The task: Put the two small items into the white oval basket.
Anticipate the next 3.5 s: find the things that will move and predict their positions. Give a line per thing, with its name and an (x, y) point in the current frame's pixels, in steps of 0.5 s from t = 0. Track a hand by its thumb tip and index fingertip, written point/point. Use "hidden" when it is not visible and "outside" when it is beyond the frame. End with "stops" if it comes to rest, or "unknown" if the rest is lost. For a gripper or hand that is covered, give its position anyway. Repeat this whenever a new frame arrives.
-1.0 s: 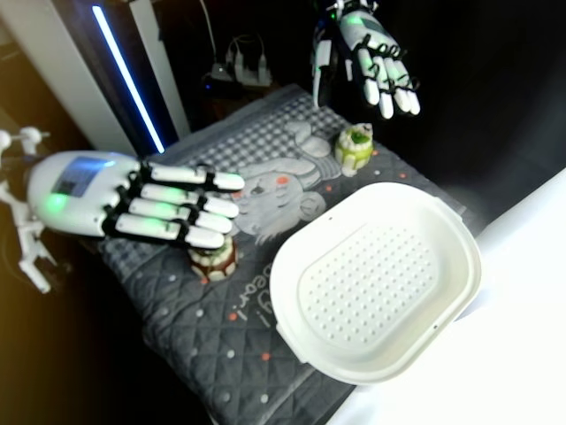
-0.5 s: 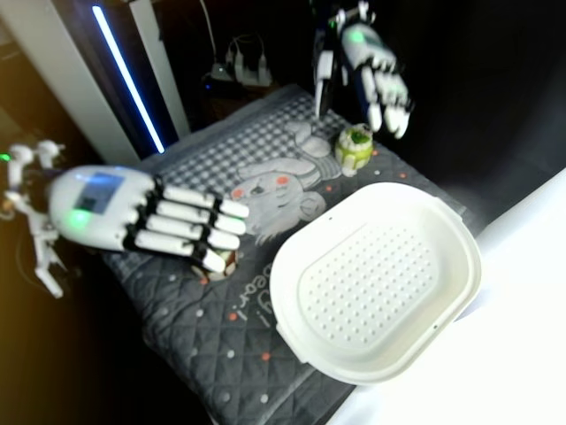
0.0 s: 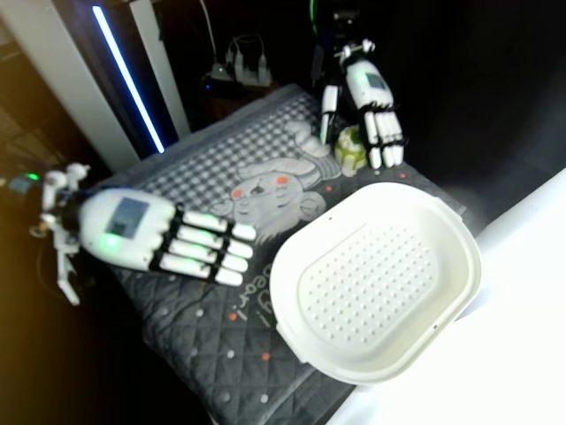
green toy cake: (352, 150) (357, 142) (362, 134) (375, 145) (390, 189) (390, 230) (405, 242) (402, 243)
brown and white toy cake: hidden hidden hidden hidden hidden (340, 239) (352, 237) (352, 237)
left robot hand: (200, 232)/(255, 233) (190, 237)/(239, 242) (181, 243)/(224, 251) (220, 249)/(259, 258) (288, 244)/(342, 256) (282, 223)/(366, 239) (241, 195)/(321, 186) (196, 159)/(272, 135)
right robot hand: (324, 143)/(376, 167) (332, 144)/(373, 160) (341, 145)/(371, 153) (355, 161)/(385, 165) (361, 187)/(420, 205) (347, 189)/(446, 227) (344, 145)/(435, 160) (334, 96)/(415, 79)

